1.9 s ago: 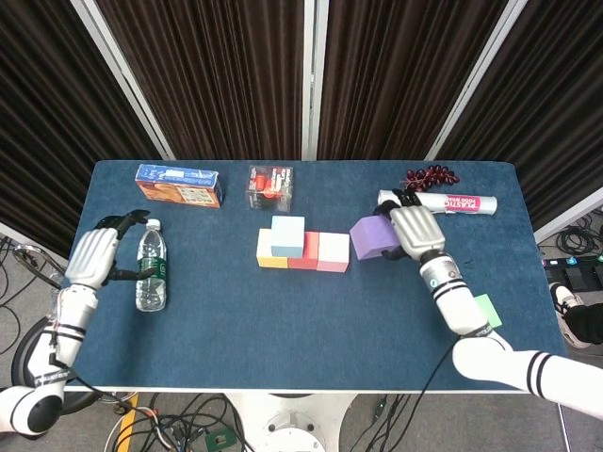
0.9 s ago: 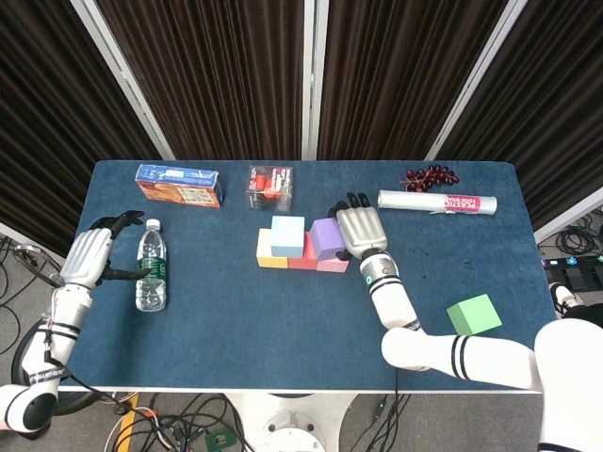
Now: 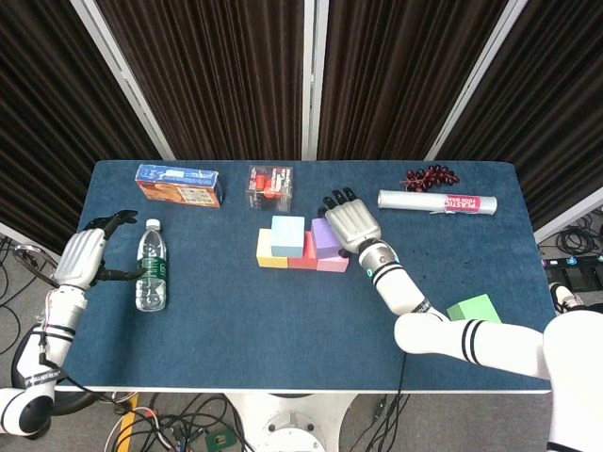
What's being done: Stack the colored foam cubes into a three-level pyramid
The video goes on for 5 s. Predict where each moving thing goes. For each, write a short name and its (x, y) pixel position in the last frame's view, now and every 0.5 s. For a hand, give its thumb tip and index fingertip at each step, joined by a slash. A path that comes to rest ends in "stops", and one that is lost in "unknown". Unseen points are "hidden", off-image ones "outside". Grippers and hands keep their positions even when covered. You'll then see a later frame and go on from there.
left robot hand: (145, 270)/(137, 213) (144, 270)/(136, 213) (143, 272)/(135, 216) (141, 272)/(132, 216) (139, 272)/(132, 216) (139, 272)/(131, 216) (139, 272)/(130, 216) stops
right robot hand: (339, 253)/(318, 211) (337, 250)/(322, 207) (333, 255)/(318, 211) (330, 254)/(316, 210) (328, 255)/(315, 209) (327, 255)/(313, 210) (327, 255)/(313, 210) (326, 255)/(312, 210) (324, 255)/(311, 210) (323, 257)/(309, 204) (338, 261)/(327, 202)

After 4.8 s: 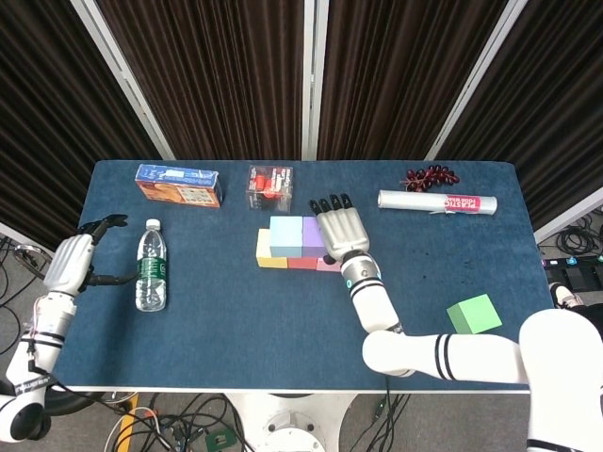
left robot hand: (137, 273)/(126, 217) (136, 277)/(124, 219) (136, 280)/(125, 221) (135, 281)/(124, 222) (138, 281)/(127, 222) (135, 281)/(124, 222) (138, 282)/(128, 223) (139, 283)/(133, 225) (149, 287)/(146, 231) (156, 291)/(153, 234) (156, 291)/(153, 233)
right robot hand: (325, 259)/(311, 202) (358, 265)/(351, 202) (363, 280)/(355, 220) (357, 274)/(352, 218) (353, 282)/(352, 228) (341, 282)/(341, 228) (346, 282)/(346, 227) (392, 278)/(390, 215) (448, 313)/(445, 248) (482, 337)/(470, 272) (486, 340)/(467, 280)

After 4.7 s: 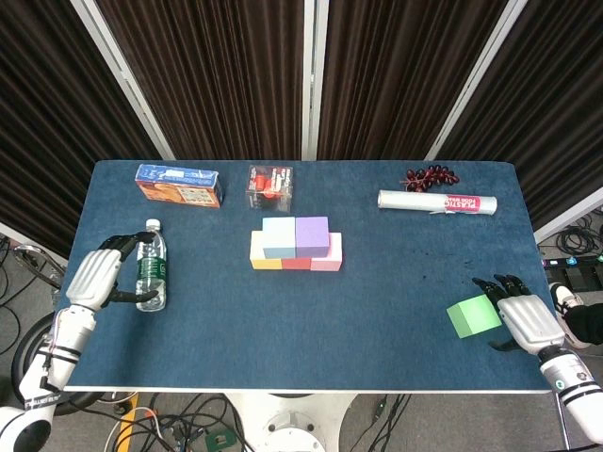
green foam cube: (474, 315) (473, 319) (397, 266) (329, 231) (299, 223) stops
right robot hand: (490, 345)/(473, 280) (483, 337)/(464, 281) (413, 286)/(393, 226) (341, 247)/(324, 187) (307, 238)/(293, 180) (307, 238)/(295, 180) (301, 239)/(288, 178) (303, 239)/(289, 177) (301, 239)/(284, 179) (300, 238)/(285, 181) (303, 239)/(289, 183)

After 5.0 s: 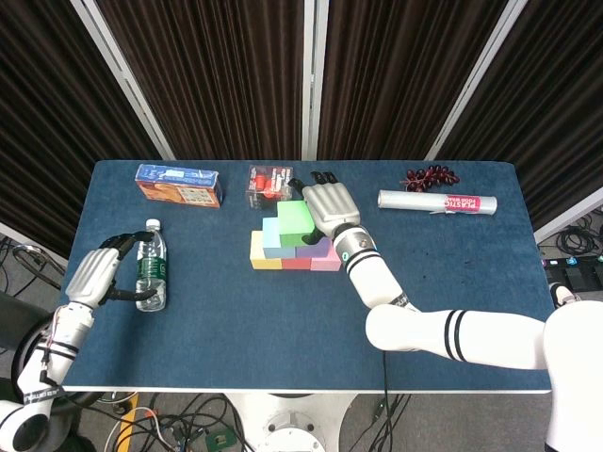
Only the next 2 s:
left robot hand: (155, 290)/(154, 234) (154, 290)/(153, 234) (154, 290)/(152, 234) (143, 285)/(138, 226) (114, 282)/(102, 224)
right robot hand: (303, 239)/(289, 183) (302, 239)/(289, 183) (302, 239)/(287, 178) (324, 234)/(313, 168) (400, 251)/(403, 186)

